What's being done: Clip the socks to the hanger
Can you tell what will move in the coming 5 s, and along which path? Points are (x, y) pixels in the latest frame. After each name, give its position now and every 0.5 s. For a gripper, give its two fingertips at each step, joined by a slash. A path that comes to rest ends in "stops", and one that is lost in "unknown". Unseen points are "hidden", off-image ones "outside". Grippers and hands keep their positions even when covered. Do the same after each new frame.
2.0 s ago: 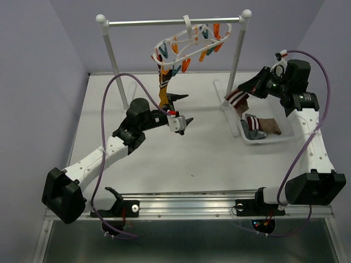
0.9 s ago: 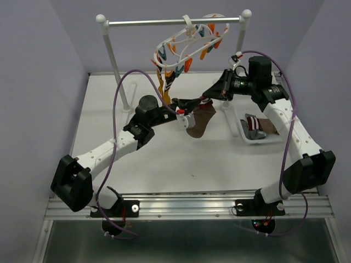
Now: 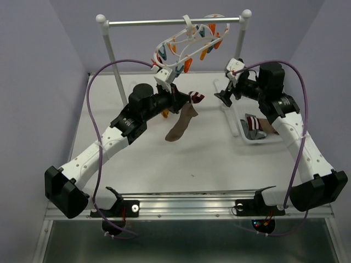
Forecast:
brown sock with maroon striped cuff: (184, 117) (187, 124) (188, 126) (189, 124) (196, 116) (201, 112) (196, 116) (192, 118) (188, 114) (182, 113) (165, 117)
mustard sock with dark striped cuff: (165, 90) (165, 90) (164, 89) (163, 89) (163, 88) (163, 86) (162, 83) (162, 81) stops
robot's left gripper: (190, 97)/(190, 97) (191, 103)/(191, 103) (194, 103)/(194, 103) (195, 102)/(195, 102) (182, 105)/(196, 113) (183, 97)/(195, 115) (184, 84)/(198, 102) (187, 85)/(198, 99) (192, 88)/(193, 90) (187, 92)/(188, 93) (166, 95)/(167, 95)
robot's right gripper: (214, 93)/(224, 73) (210, 111)/(210, 88) (207, 112)/(205, 95) (203, 105)/(202, 100) (203, 97)/(203, 97) (196, 90)/(196, 90) (195, 92)/(195, 92) (196, 91)/(196, 91) (196, 93)/(196, 93) (194, 98)/(198, 87) (191, 90)/(203, 81)

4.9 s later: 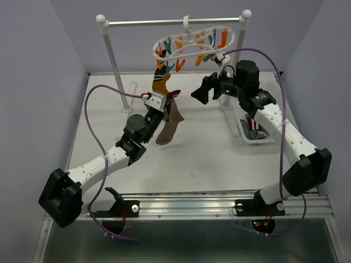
brown sock with maroon striped cuff: (170, 119) (147, 106) (148, 101) (148, 97) (151, 98) (154, 99) (154, 98) (153, 98) stops
mustard sock with dark striped cuff: (161, 79) (162, 83) (162, 83) (162, 83) (163, 83) (162, 82) (162, 81) (162, 83) (163, 85) stops
robot's left gripper: (171, 96)/(171, 96) (140, 80)/(141, 80) (143, 75)/(144, 75) (147, 71)/(148, 71) (151, 72)/(152, 72) (152, 73)/(153, 73) (153, 72)/(154, 72) (151, 71)/(152, 72) (150, 74)/(151, 74) (150, 72)/(150, 72) (150, 71)/(150, 71)
robot's right gripper: (190, 94)/(202, 84) (190, 83)/(202, 73) (169, 86)/(182, 78) (173, 69)/(189, 70) (170, 64)/(186, 67) (176, 58)/(191, 62) (178, 56)/(189, 59) (180, 60)/(184, 60) (180, 68)/(192, 67) (182, 66)/(196, 63) (179, 62)/(194, 58)

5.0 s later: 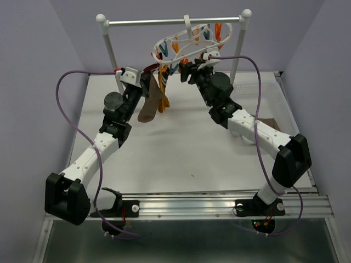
brown sock with maroon striped cuff: (151, 96) (152, 97) (153, 98) (154, 98) (156, 98) (157, 98) (158, 98) (159, 98) (159, 98) (158, 100) (156, 106)
mustard sock with dark striped cuff: (163, 87) (164, 83) (165, 79) (164, 81) (163, 83) (164, 82) (164, 80) stops
robot's left gripper: (150, 71)/(150, 71) (150, 71)/(151, 72) (151, 72)/(152, 72) (153, 73)/(154, 73) (154, 73)/(155, 73) (155, 74)/(156, 74) (157, 73)/(158, 73) (158, 72)/(159, 73) (158, 73)/(159, 73) (158, 72)/(159, 73) (157, 80)/(158, 80)
robot's right gripper: (180, 62)/(194, 58) (178, 59)/(192, 55) (175, 61)/(187, 57) (175, 66)/(188, 63) (182, 63)/(195, 60) (178, 65)/(190, 62) (176, 66)/(188, 63) (173, 62)/(185, 59) (172, 61)/(184, 60) (175, 58)/(184, 58) (177, 59)/(178, 59)

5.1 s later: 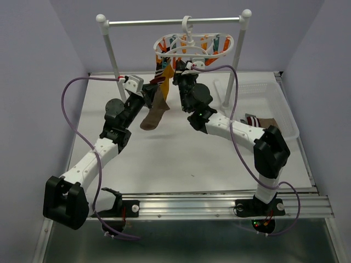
brown sock with maroon striped cuff: (156, 107) (156, 110) (158, 108) (159, 106) (161, 104) (162, 96) (157, 89) (157, 85) (157, 83) (158, 83) (159, 86)
robot's left gripper: (156, 83)/(157, 83) (156, 85)/(156, 85) (159, 83)/(160, 83) (160, 81)/(161, 82) (163, 79)/(164, 80) (163, 70)/(164, 70) (156, 63)/(157, 63) (155, 58)/(155, 58) (156, 57)/(157, 57) (156, 55)/(156, 55) (158, 60)/(159, 61)
robot's right gripper: (176, 59)/(178, 59) (176, 70)/(196, 66) (222, 66)/(244, 67) (206, 67)/(225, 64) (204, 59)/(221, 56) (238, 60)/(256, 67) (213, 64)/(235, 61) (191, 78)/(208, 69) (205, 85)/(223, 81) (175, 113)/(190, 102) (172, 75)/(191, 69)

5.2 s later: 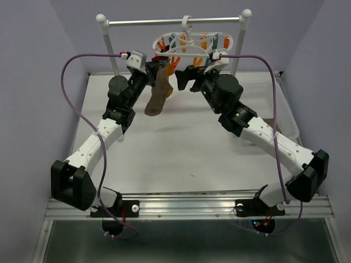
brown sock with maroon striped cuff: (159, 88) (159, 88) (160, 91) (159, 90) (158, 89) (158, 89) (158, 89) (158, 88) (158, 88) (155, 97) (155, 114)
mustard sock with dark striped cuff: (167, 76) (167, 81) (165, 79) (163, 78) (164, 79) (166, 81) (165, 81) (165, 81) (163, 79) (159, 80) (157, 84)
robot's left gripper: (158, 61)/(159, 62) (158, 61)/(159, 61) (159, 65)/(159, 65) (156, 63)/(157, 63) (155, 63)/(156, 64) (154, 63)/(155, 63) (154, 63)/(154, 63) (154, 63)/(154, 63) (154, 63)/(154, 63) (152, 68)/(153, 68) (164, 101)/(164, 102)
robot's right gripper: (177, 70)/(197, 67) (184, 64)/(206, 63) (188, 58)/(209, 59) (189, 55)/(207, 55) (191, 54)/(208, 53) (187, 59)/(204, 54) (189, 56)/(204, 51) (193, 56)/(204, 52) (197, 54)/(202, 53) (197, 54)/(201, 53) (194, 56)/(198, 55)

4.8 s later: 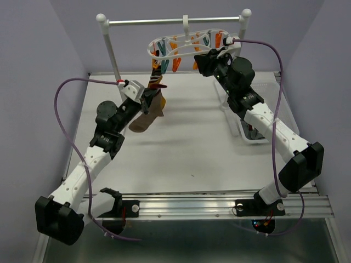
brown sock with maroon striped cuff: (150, 111) (162, 110) (174, 104) (177, 102) (175, 103) (177, 101) (179, 105) (182, 105) (183, 105) (184, 104) (184, 102)
white clip hanger with coloured pegs: (189, 46) (188, 46) (187, 46) (187, 47) (186, 49) (184, 52) (184, 53) (183, 54) stops
mustard sock with dark striped cuff: (157, 83) (158, 86) (159, 89) (159, 89) (154, 91) (154, 92) (151, 93) (151, 94) (149, 95) stops
white drying rack: (174, 73) (174, 73) (174, 74) (175, 75) (176, 76) (177, 77) stops
robot's left gripper: (156, 88)/(157, 88) (175, 86)/(175, 87) (180, 76)/(181, 76) (182, 79)/(183, 79) (182, 80)/(182, 80) (182, 81)/(182, 81) (184, 82)/(185, 82) (187, 84)/(187, 84) (188, 83)/(188, 83) (189, 82)/(190, 82) (189, 80)/(190, 80)
robot's right gripper: (196, 54)/(200, 54) (192, 57)/(195, 56) (189, 59)/(192, 57) (187, 60)/(190, 57) (187, 62)/(190, 60) (189, 66)/(191, 63) (189, 67)/(191, 64) (188, 68)/(191, 65) (188, 68)/(190, 65) (188, 68)/(191, 66) (185, 76)/(191, 68)

